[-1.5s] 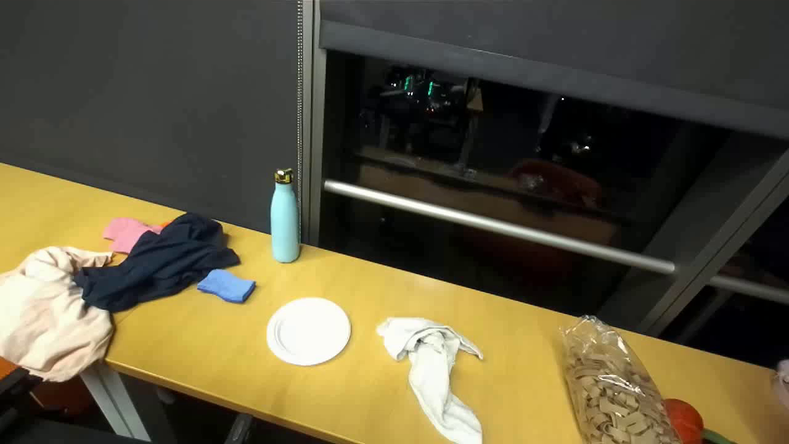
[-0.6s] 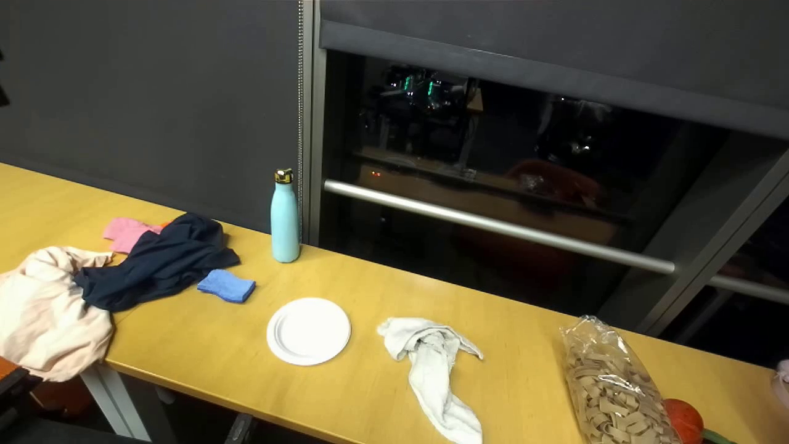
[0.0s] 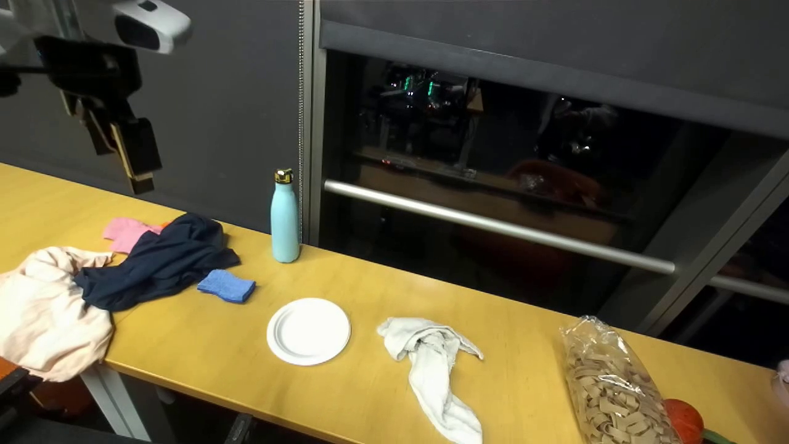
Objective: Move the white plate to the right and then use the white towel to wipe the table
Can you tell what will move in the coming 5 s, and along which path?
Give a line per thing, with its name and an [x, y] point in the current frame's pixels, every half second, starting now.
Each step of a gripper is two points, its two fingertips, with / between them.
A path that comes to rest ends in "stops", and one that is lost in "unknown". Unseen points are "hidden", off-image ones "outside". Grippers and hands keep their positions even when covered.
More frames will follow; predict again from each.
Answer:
white plate: [308, 331] [308, 331] [308, 331] [308, 331] [309, 330] [317, 327] [337, 321] [359, 316] [378, 314] hidden hidden
gripper: [144, 188]/[109, 153] [232, 263]/[208, 227] [263, 298]/[244, 265] [288, 313]/[271, 282] [296, 332]/[287, 314] [300, 326]/[298, 322] [321, 319]/[320, 316] [350, 311]/[348, 308] [372, 310]/[368, 303] [400, 296]/[386, 272] [442, 373]/[420, 334]

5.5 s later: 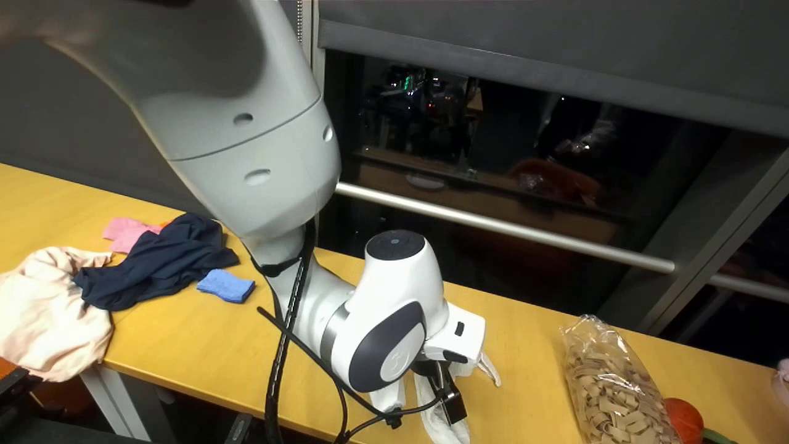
white plate: hidden hidden hidden [370, 301] [353, 287] [339, 275] stops
white towel: [446, 376] [446, 376] [427, 380] [384, 368] [296, 325] [219, 293] [187, 302] [192, 306] [209, 315] [245, 342] [289, 356]
gripper: [453, 413]/[430, 370] [441, 398]/[423, 366] [434, 394]/[429, 383] [362, 376]/[360, 370] [270, 318]/[270, 312] [195, 263]/[197, 257] [151, 282]/[152, 276] [171, 296]/[171, 290] [183, 312]/[183, 306] [224, 339]/[225, 334] [275, 365]/[275, 359]

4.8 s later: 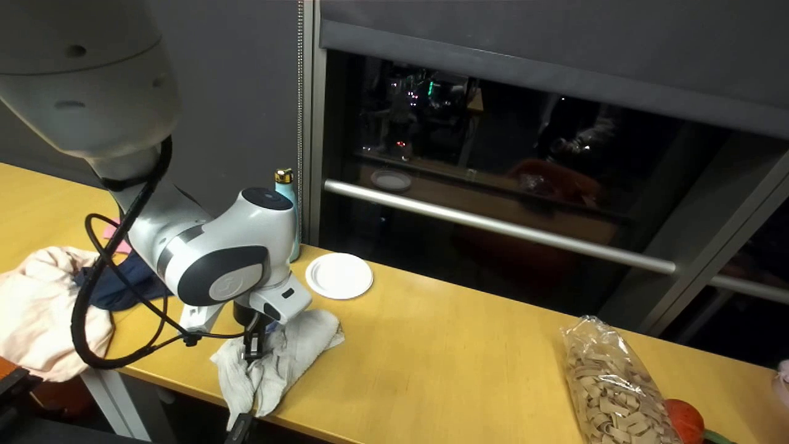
white towel: [271, 359] [309, 349] [259, 291] [187, 269] [186, 234] [199, 247] [219, 288] [227, 325] [242, 337] [245, 348] [239, 354]
small blue cloth: hidden [317, 322] hidden [218, 276] [215, 272] hidden hidden hidden hidden [213, 270] [213, 270]
navy garment: [158, 263] [158, 263] [158, 263] [143, 262] stops
small pink cloth: [129, 236] [129, 236] [129, 236] [119, 233] [111, 233] stops
gripper: [252, 360]/[252, 354] [290, 346]/[290, 341] [237, 275]/[237, 271] [157, 250]/[158, 245] [155, 192]/[155, 187] [180, 203]/[180, 198] [204, 259]/[205, 252] [212, 287]/[215, 280] [229, 309]/[231, 302] [227, 316]/[231, 292] [269, 333]/[273, 292]

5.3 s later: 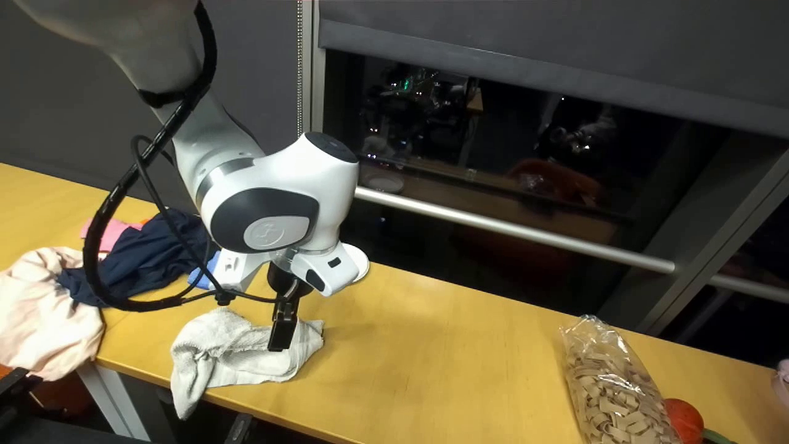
white towel: [239, 354] [239, 354] [238, 354] [224, 350] [183, 336] [192, 335] [255, 354] [309, 374] [319, 338] [266, 310] [219, 289]
gripper: [276, 349]/[280, 307] [276, 371]/[277, 331] [275, 349]/[275, 334] [265, 348]/[265, 348] [219, 327]/[219, 327] [212, 323]/[212, 322] [283, 348]/[283, 348] [333, 372]/[333, 371] [340, 335]/[340, 334] [295, 294]/[295, 294] [237, 282]/[237, 281]

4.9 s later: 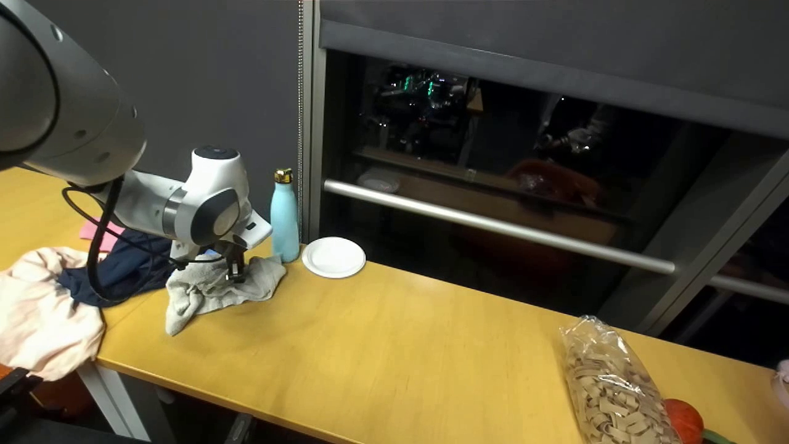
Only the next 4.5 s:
white towel: [219, 286] [216, 306] [246, 347] [316, 405] [383, 423] [344, 378] [289, 324] [252, 293] [236, 291] [219, 288]
small blue cloth: [212, 260] [208, 267] hidden [205, 271] [205, 271] [204, 271] [203, 271] [198, 270] [190, 268] [182, 266]
gripper: [241, 281]/[241, 281] [236, 298]/[236, 298] [274, 343]/[274, 343] [335, 399]/[335, 398] [410, 424]/[410, 423] [396, 367]/[396, 367] [326, 306]/[327, 305] [244, 282]/[244, 282] [223, 289]/[225, 280] [239, 271]/[243, 244]

